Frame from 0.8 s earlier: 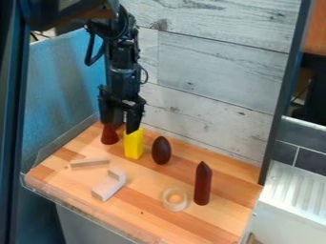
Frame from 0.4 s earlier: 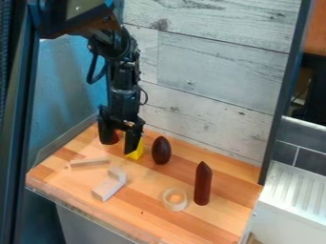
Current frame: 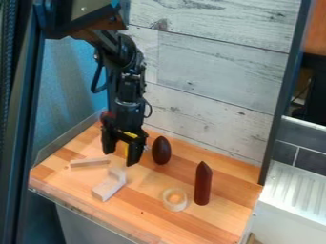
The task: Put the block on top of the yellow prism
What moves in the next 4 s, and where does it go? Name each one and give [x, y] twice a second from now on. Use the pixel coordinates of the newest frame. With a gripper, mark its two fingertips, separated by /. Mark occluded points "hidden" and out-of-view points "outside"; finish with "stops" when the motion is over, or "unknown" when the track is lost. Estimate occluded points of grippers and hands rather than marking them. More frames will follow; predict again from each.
L-shaped wooden block: [110, 185] [110, 185] [111, 186] [110, 172] [109, 147] [108, 122] [115, 120] [124, 123] [133, 127]
robot gripper: [107, 154]/[130, 166] [106, 169]/[128, 181] [108, 174]/[125, 185] [107, 162]/[122, 171] [105, 138]/[121, 145] [103, 113]/[120, 119] [110, 112]/[127, 117] [119, 115]/[136, 120] [128, 119]/[145, 124]

